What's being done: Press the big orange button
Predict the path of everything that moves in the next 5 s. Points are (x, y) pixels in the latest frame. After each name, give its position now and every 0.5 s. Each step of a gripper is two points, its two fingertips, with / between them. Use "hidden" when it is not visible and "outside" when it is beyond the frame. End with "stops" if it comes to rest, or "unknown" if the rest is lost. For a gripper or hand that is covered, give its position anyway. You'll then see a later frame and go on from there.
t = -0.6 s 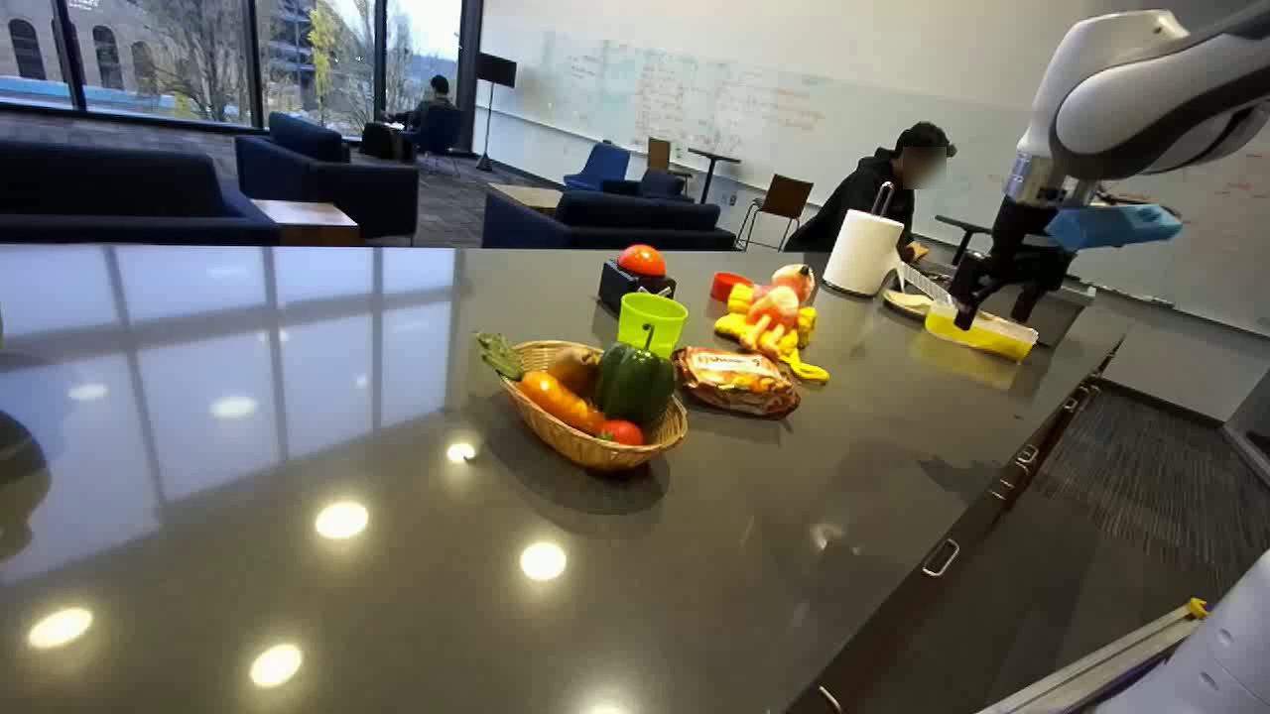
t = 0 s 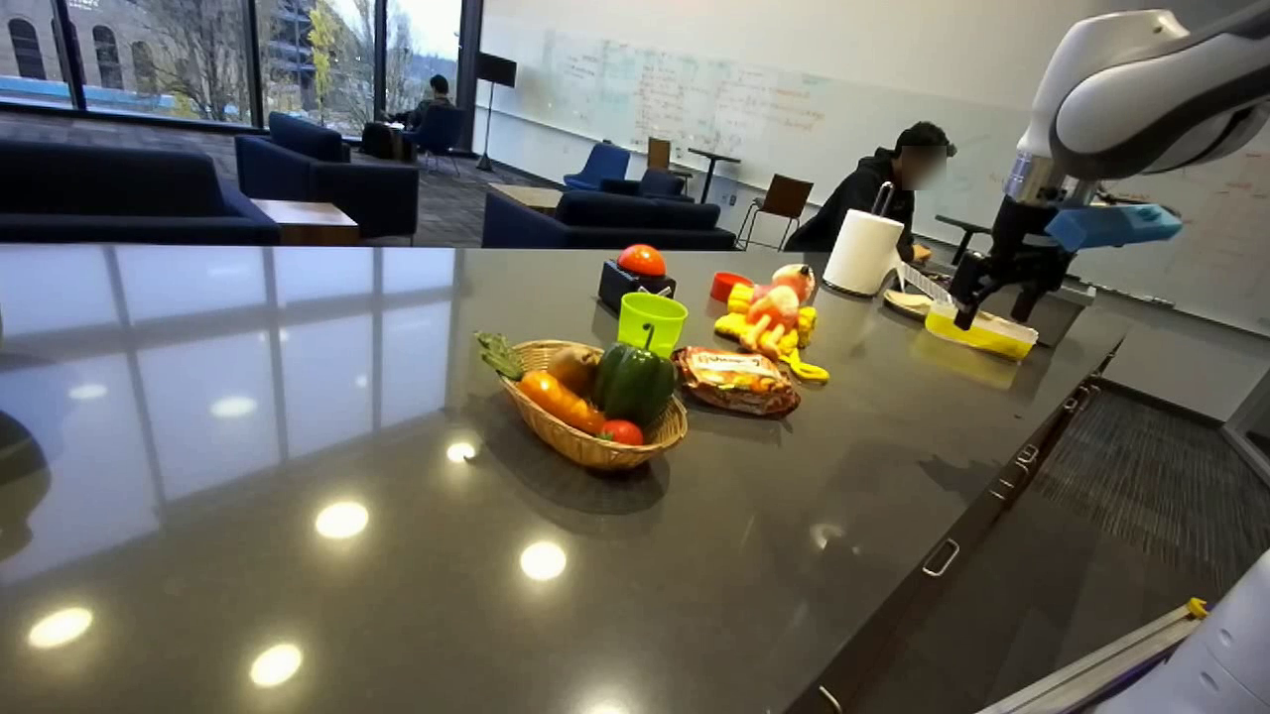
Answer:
gripper: (1014, 322)/(962, 329) (980, 304)/(932, 312) (902, 280)/(860, 289) (822, 252)/(782, 259) (756, 235)/(718, 240) (714, 215)/(681, 218) (685, 224)/(665, 226) (662, 234)/(660, 234) (648, 247)/(648, 247) (642, 241)/(642, 241) (628, 222)/(628, 222)

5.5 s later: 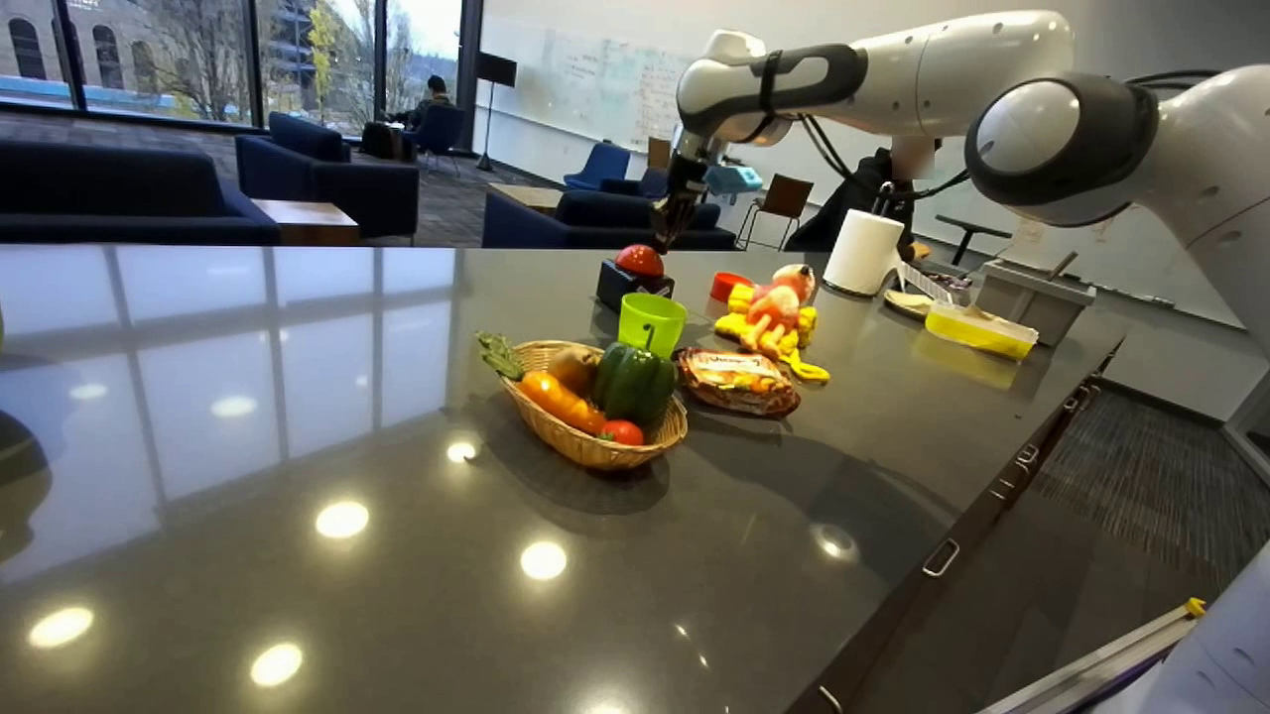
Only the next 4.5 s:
gripper: (660, 253)/(660, 253) (673, 288)/(672, 288) (676, 249)/(676, 249) (659, 226)/(659, 226) (649, 245)/(649, 245) (649, 250)/(649, 250) (665, 198)/(665, 198) (701, 187)/(700, 187) (739, 233)/(739, 233) (820, 290)/(819, 290)

